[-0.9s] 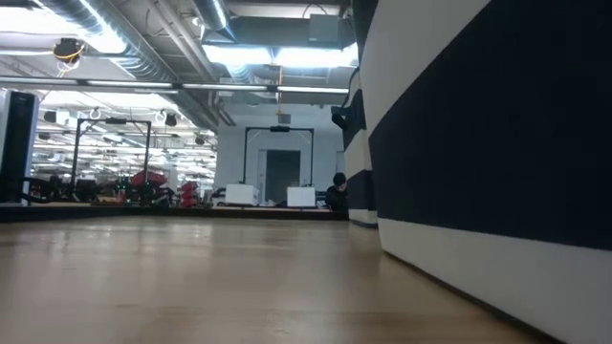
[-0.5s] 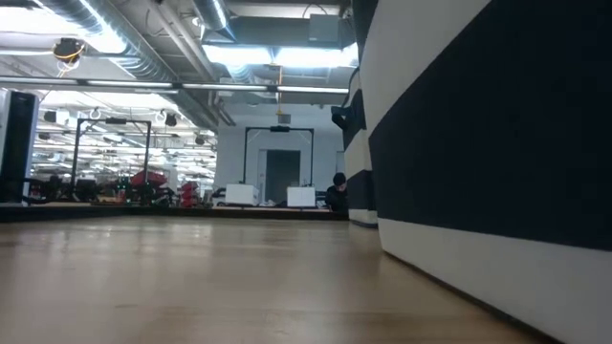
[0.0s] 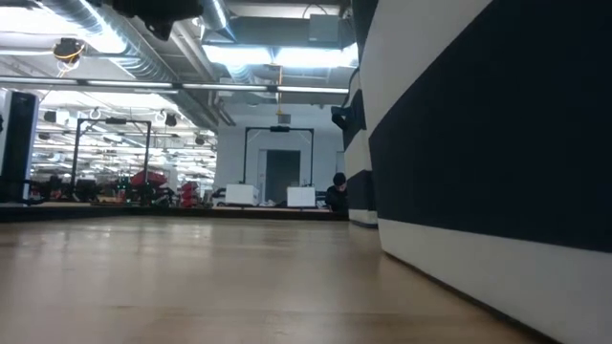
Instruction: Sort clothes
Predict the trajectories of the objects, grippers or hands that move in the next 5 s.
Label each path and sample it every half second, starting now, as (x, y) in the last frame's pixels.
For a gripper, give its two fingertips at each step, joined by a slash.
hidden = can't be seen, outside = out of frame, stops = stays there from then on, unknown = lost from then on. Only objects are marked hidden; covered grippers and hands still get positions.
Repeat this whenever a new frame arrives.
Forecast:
black robot gripper: (203, 8)/(200, 13) (205, 20)/(203, 25) (205, 36)/(202, 42) (206, 34)/(203, 40) (205, 41)/(202, 46) (197, 67)/(194, 72) (179, 91)/(176, 97) (165, 88)/(162, 94) (159, 80)/(156, 85) stops

